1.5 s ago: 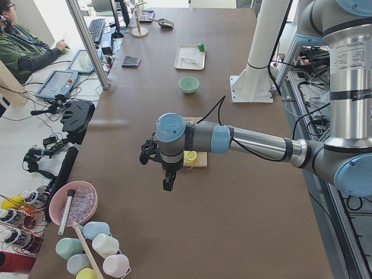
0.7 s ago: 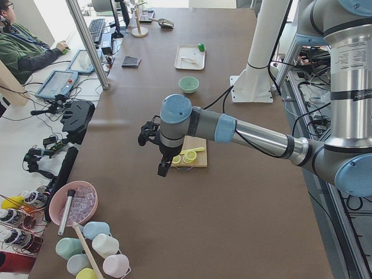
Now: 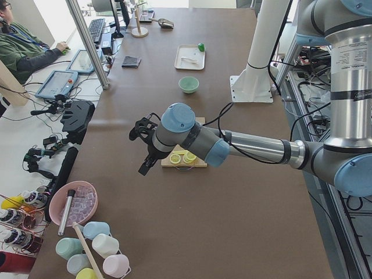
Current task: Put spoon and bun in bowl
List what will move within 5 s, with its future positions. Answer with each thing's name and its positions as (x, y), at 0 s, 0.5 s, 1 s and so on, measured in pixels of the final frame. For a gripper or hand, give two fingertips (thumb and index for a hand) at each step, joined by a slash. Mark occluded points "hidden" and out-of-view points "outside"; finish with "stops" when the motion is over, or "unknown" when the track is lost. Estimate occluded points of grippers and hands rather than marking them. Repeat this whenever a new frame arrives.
white spoon: (189, 60) (189, 60) (189, 60) (189, 60) (189, 60) (189, 61) (189, 63) (188, 65) (188, 71) (188, 78) (185, 82)
human hand on the left: outside outside outside (44, 31)/(41, 34) (33, 18)/(30, 12) (31, 17)/(28, 10) stops
human hand on the right: (65, 42)/(69, 47) (65, 43)/(70, 47) (65, 44)/(70, 47) (66, 44)/(71, 47) (60, 43)/(66, 45) (58, 43)/(63, 46) (55, 44)/(61, 47) (53, 45)/(58, 48) stops
robot's left gripper: (144, 171)/(157, 154) (146, 158)/(158, 141) (151, 145)/(162, 129) (151, 143)/(161, 128) (151, 143)/(161, 128) (151, 143)/(161, 128) stops
robot's right gripper: outside (178, 13)/(176, 9) (180, 36)/(181, 31) (185, 54)/(187, 48) (186, 60)/(189, 55) (187, 61)/(188, 58) (186, 62)/(186, 62) (184, 67)/(185, 67) (183, 76)/(184, 76) (185, 79)/(185, 79) (184, 79)/(186, 77)

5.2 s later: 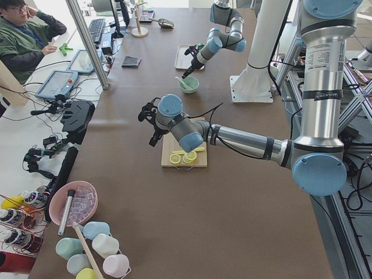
white bun: hidden hidden (177, 126) (177, 126) (176, 117) (174, 108) (175, 99) (184, 90) (189, 85) stops
robot's left gripper: (154, 143)/(164, 129) (157, 130)/(164, 116) (169, 121)/(174, 109) (174, 126)/(178, 117) (175, 127)/(177, 122) (173, 117)/(173, 116) (175, 97)/(175, 97) (183, 84)/(184, 83) (189, 82)/(189, 80) (188, 84)/(191, 73) (172, 95)/(178, 85)
robot's right gripper: (183, 79)/(187, 75) (179, 65)/(183, 58) (174, 45)/(175, 38) (174, 38)/(173, 31) (174, 37)/(174, 31) (174, 37)/(173, 30) (174, 30)/(172, 23) (177, 24)/(174, 18) (179, 21)/(176, 15) (182, 20)/(180, 14) (184, 17)/(182, 11)

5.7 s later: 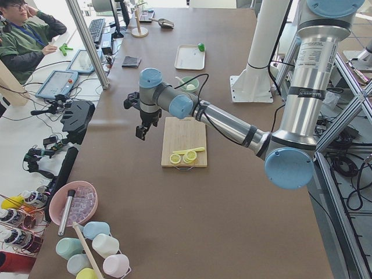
robot's left gripper: (143, 140)/(155, 128) (153, 187)/(163, 170) (161, 199)/(170, 180) (168, 197)/(176, 178) stops

